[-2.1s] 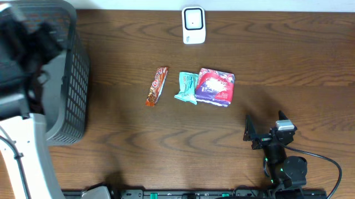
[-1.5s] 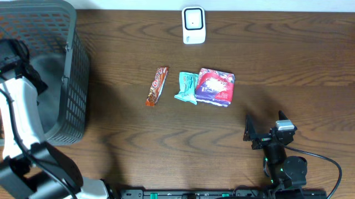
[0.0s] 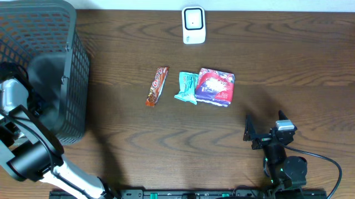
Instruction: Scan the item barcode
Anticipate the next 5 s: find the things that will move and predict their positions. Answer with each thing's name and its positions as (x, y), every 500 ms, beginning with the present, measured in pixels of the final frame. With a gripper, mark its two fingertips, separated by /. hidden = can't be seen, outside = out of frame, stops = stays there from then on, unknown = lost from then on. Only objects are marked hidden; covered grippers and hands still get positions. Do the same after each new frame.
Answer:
small orange packet: hidden hidden (83, 35) (137, 45) (164, 85) (168, 86) stops
robot's left gripper: (31, 119)/(33, 118) (26, 63)/(27, 62) (84, 35)/(85, 34) (146, 49)/(147, 49) (172, 80)/(174, 80) (158, 79)/(179, 78) (123, 77)/(146, 71) (110, 103)/(139, 95) stops
robot's right gripper: (247, 115)/(277, 111) (247, 115)/(277, 111) (247, 115)/(277, 111) (247, 115)/(277, 111) (247, 115)/(277, 111) (247, 115)/(277, 111) (247, 115)/(277, 111) (247, 115)/(277, 111) (247, 115)/(277, 111) (237, 119)/(257, 115) (240, 118)/(245, 117)

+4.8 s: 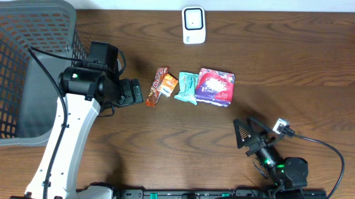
purple and red package: (215, 87) (215, 87) (215, 87) (215, 87) (215, 87) (215, 87) (216, 87) (216, 89) (220, 92) (244, 90) (268, 90)
robot's right gripper: (235, 120)/(246, 118) (243, 121)/(246, 113) (252, 111)/(260, 102) (224, 97)/(243, 99) (223, 82)/(245, 86) (219, 89)/(240, 96) (217, 86)/(236, 95) (223, 93)/(223, 94) (229, 99)/(229, 99) (256, 96)/(256, 96) (278, 95)/(279, 95)

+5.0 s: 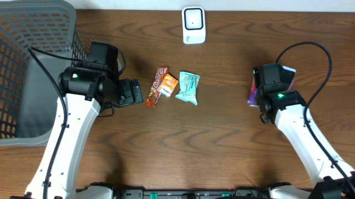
purple and red package: (268, 90) (270, 87) (245, 90) (229, 93) (228, 95) (228, 95) (230, 95) (230, 95) (230, 95) (221, 87) (211, 77)
robot's right gripper: (278, 95)/(279, 95) (272, 96)/(273, 96) (220, 93)/(238, 92) (198, 86)/(225, 84) (203, 83)/(227, 82) (204, 97)/(224, 94) (201, 99)/(226, 97) (200, 97)/(224, 96) (201, 98)/(224, 96) (217, 97)/(218, 97) (201, 76)/(202, 76)

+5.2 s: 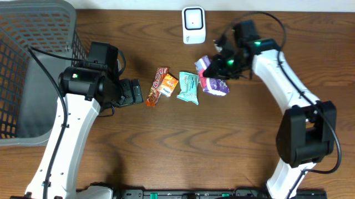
purple and red package: (212, 76) (219, 85) (233, 84) (242, 85) (243, 85) (240, 86) (239, 87) (239, 87) (238, 87) (238, 86) (233, 82)
robot's right gripper: (206, 75)/(206, 76) (224, 85)/(229, 89) (237, 77)/(258, 86) (240, 78)/(261, 84) (222, 84)/(243, 85) (217, 86)/(239, 84) (226, 78)/(249, 76) (215, 79)/(233, 77) (215, 85)/(231, 82) (222, 93)/(234, 91) (223, 86)/(224, 86)

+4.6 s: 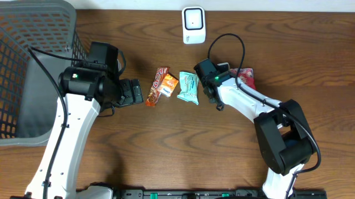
purple and red package: (237, 86) (231, 80) (231, 81) (242, 90) (240, 94) (235, 96) (230, 97) (226, 100) (225, 103) (223, 106) (221, 110)
robot's right gripper: (228, 92)/(229, 92) (219, 75)/(219, 75) (242, 88)/(242, 88) (262, 88)/(273, 101) (266, 81)/(283, 94) (251, 74)/(264, 83) (228, 79)/(240, 85) (233, 67)/(244, 72) (225, 83)/(237, 85) (230, 98)/(243, 101) (226, 92)/(240, 93)

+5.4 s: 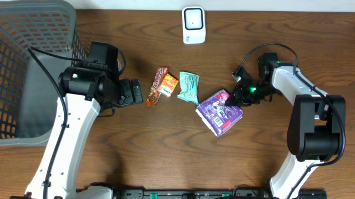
purple and red package: (219, 112) (253, 96) (261, 86) (256, 81) (271, 76) (267, 87) (264, 94) (264, 95) (262, 94) (243, 78) (211, 48)
robot's right gripper: (227, 104)/(227, 104) (251, 80)/(251, 80) (275, 79)/(275, 79) (255, 77)/(255, 77) (281, 77)/(281, 77) (262, 87)/(271, 86) (226, 71)/(253, 73) (269, 80)/(294, 92) (266, 92)/(282, 103) (250, 79)/(250, 79) (210, 35)/(210, 35)

